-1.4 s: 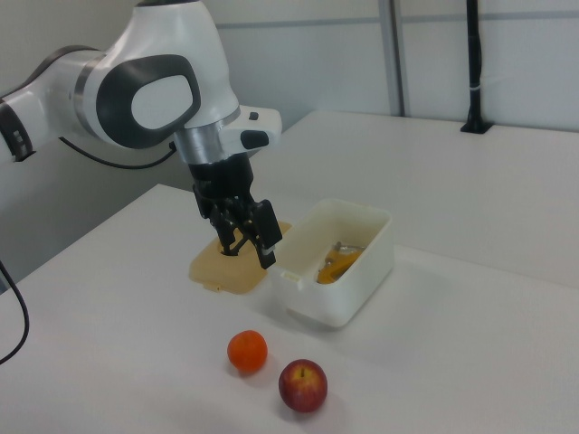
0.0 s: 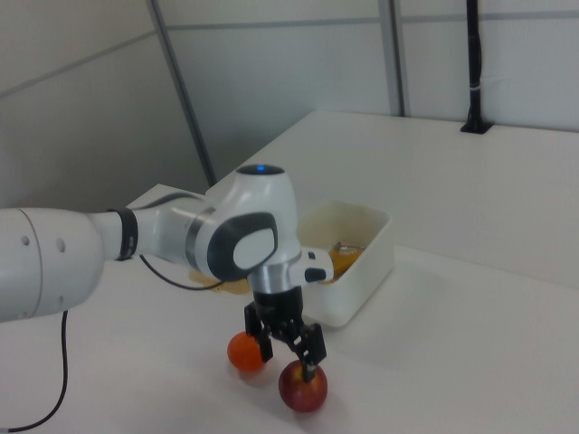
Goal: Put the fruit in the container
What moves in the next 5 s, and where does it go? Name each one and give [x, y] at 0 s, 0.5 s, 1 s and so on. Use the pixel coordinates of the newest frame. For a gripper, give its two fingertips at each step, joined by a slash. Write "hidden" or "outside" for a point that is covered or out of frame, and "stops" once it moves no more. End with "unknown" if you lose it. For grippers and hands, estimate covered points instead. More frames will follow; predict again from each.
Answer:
red apple: [303, 386] [305, 332] [307, 279] [316, 265] [332, 282] [330, 283] stops
orange: [247, 351] [247, 351] [247, 351] [247, 351] [247, 351] [247, 351] [247, 351] [248, 349] [255, 334] [291, 249] [318, 219]
gripper: [309, 379]/[270, 361] [313, 405]/[279, 389] [324, 332]/[289, 322] [338, 240]/[307, 234] [345, 234]/[313, 222] [294, 288]/[264, 276] [275, 332]/[243, 319] [261, 354]/[229, 343] [264, 345]/[237, 337] [301, 244]/[274, 235] [332, 237]/[304, 226]

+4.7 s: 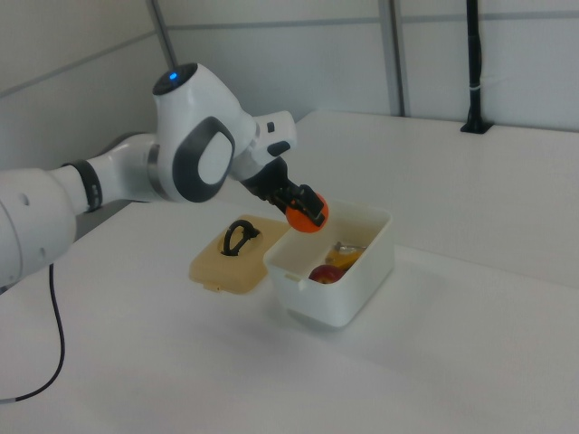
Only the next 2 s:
orange: [307, 212] [327, 223] [346, 234] [366, 245] [366, 245]
gripper: [321, 222]/[292, 212] [335, 235]/[302, 222] [312, 268]/[281, 254] [276, 274]/[243, 259] [262, 275]/[226, 257]

